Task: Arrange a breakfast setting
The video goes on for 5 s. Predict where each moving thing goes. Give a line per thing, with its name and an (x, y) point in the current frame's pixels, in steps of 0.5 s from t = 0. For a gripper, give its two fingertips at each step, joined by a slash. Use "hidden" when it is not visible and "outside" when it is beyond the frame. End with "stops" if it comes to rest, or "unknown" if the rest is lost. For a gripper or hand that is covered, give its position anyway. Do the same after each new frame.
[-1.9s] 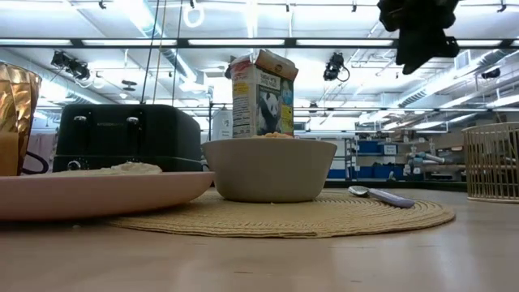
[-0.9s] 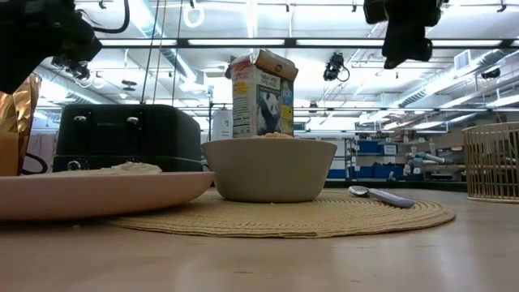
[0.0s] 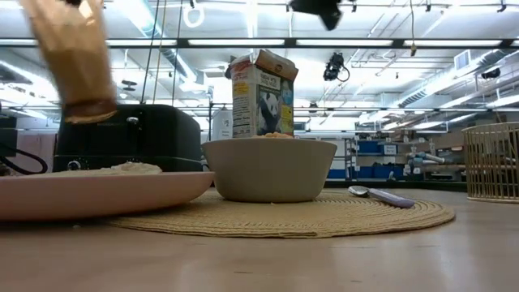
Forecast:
amber faceted cup: (73, 50) (142, 29) (164, 27) (175, 25) (183, 19) (252, 24) (304, 56) (316, 89) (307, 115) (302, 135) (304, 144)
robot's left gripper: (74, 9)/(75, 8) outside outside outside outside outside outside outside outside outside outside
robot's right gripper: outside/(292, 6) outside/(210, 22) (167, 18)/(172, 57) (162, 30)/(167, 59) (161, 17)/(165, 50) (233, 5)/(229, 41) (306, 68)/(297, 89) (309, 98)/(294, 111) (301, 133)/(286, 141) (296, 152)/(281, 159) (297, 165)/(282, 169)

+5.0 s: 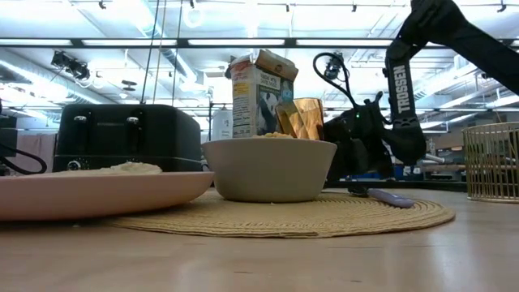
amber faceted cup: (304, 144) (305, 146) (310, 145) (313, 144) (314, 144) stops
robot's right gripper: (297, 165)/(282, 169) (297, 168)/(282, 173) (305, 159)/(289, 165) (320, 156)/(305, 162) (314, 169)/(302, 172) (315, 163)/(303, 167) (325, 165)/(312, 172) (345, 161)/(333, 167) (371, 108)/(363, 117) (415, 0)/(400, 41) outside

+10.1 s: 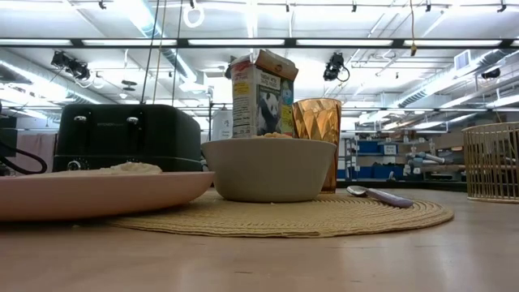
red apple: hidden (241, 2) (240, 18) (227, 61) (210, 105) (205, 140) (201, 161) (198, 165) (196, 166) (193, 166) (190, 166)
robot's left gripper: outside outside outside (236, 36)/(237, 35) (223, 80)/(223, 80) (220, 110)/(221, 109) (220, 133)/(221, 133) (219, 139)/(221, 138) (216, 139)/(221, 137) (212, 132)/(220, 129) (213, 62)/(216, 49)

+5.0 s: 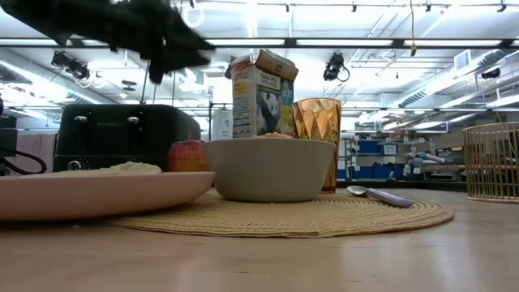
robot's left gripper: (213, 62)/(216, 49) outside outside outside outside outside (110, 9)/(105, 6) (121, 27)/(117, 24) stops
robot's right gripper: outside outside outside outside (412, 19)/(407, 26) (410, 55)/(405, 60) (409, 55)/(405, 60) (414, 52)/(408, 57) (405, 74)/(401, 78) (398, 66)/(394, 70) (400, 77)/(396, 81)

